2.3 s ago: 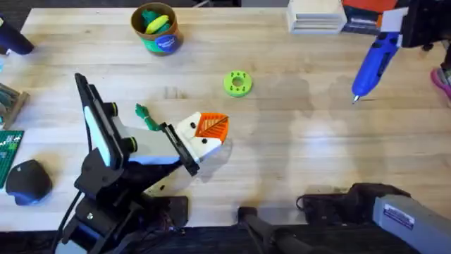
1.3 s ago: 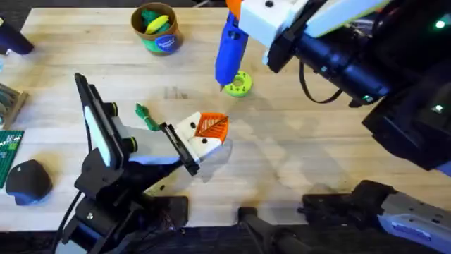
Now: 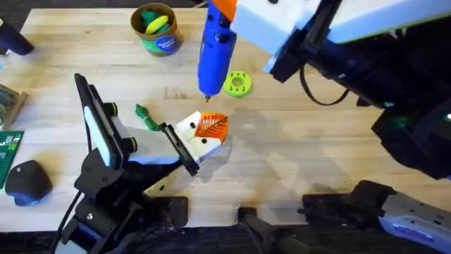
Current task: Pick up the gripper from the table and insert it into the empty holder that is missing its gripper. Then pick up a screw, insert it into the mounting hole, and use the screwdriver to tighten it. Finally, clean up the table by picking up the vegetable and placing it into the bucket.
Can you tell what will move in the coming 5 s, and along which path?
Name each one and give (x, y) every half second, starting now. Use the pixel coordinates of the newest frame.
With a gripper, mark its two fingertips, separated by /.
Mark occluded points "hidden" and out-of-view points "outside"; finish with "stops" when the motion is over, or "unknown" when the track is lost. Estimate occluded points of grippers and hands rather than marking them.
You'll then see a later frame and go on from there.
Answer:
blue electric screwdriver: (221, 21) (201, 31) (183, 40) (177, 48) (175, 49) (175, 51) (175, 52) (175, 52) (177, 49) stops
robot's right gripper: outside outside (161, 10)/(161, 10) (152, 25)/(152, 25) (151, 25)/(151, 25) (153, 35)/(153, 35) (148, 19)/(148, 19) (151, 31)/(151, 31) (148, 21)/(148, 21) (155, 21)/(155, 21) (155, 21)/(155, 21)

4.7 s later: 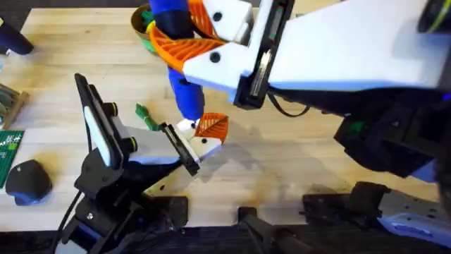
blue electric screwdriver: (178, 46) (176, 48) (174, 49) (172, 48) (171, 47) (173, 47) (175, 48) (176, 48) (176, 49) (176, 49) (188, 26)
robot's right gripper: (155, 21)/(155, 21) (154, 22)/(154, 22) (151, 23)/(151, 23) (147, 30)/(147, 30) (146, 22)/(146, 22) (151, 17)/(151, 17) (152, 23)/(152, 23) (153, 26)/(153, 26) (153, 27)/(153, 27) (153, 27)/(153, 27) outside

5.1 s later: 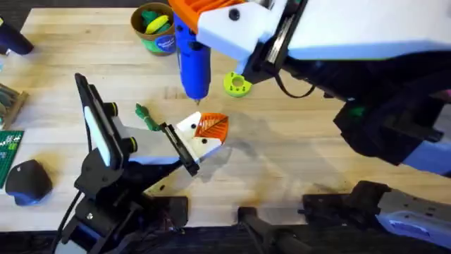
blue electric screwdriver: (191, 20) (258, 43) (286, 69) (298, 78) (302, 82) stops
robot's left gripper: (230, 120)/(230, 120) (230, 120)/(230, 120) (230, 120)/(230, 120) (230, 120)/(230, 120) (230, 119)/(230, 119) (230, 119)/(230, 120) (217, 104)/(243, 135) (173, 89)/(211, 99) (146, 102)/(183, 94) (140, 120)/(169, 105) (145, 119)/(157, 111)
robot's right gripper: outside (247, 14)/(247, 14) (284, 58)/(284, 58) (288, 92)/(285, 68) (287, 88)/(297, 57) (300, 64)/(335, 47) (296, 65)/(331, 60) (288, 69)/(321, 65) stops

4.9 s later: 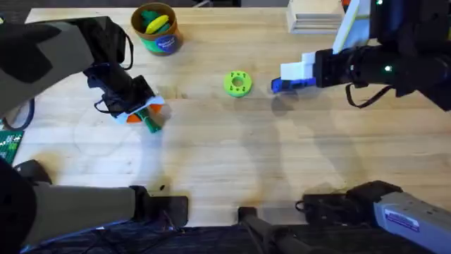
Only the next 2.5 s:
green toy vegetable: (148, 119) (147, 119) (146, 120) (139, 90) (143, 33) (146, 17)
robot's left gripper: (145, 119)/(158, 111) (145, 118)/(154, 113) (149, 119)/(149, 119) (145, 103)/(145, 103) outside (149, 10)/(149, 10)

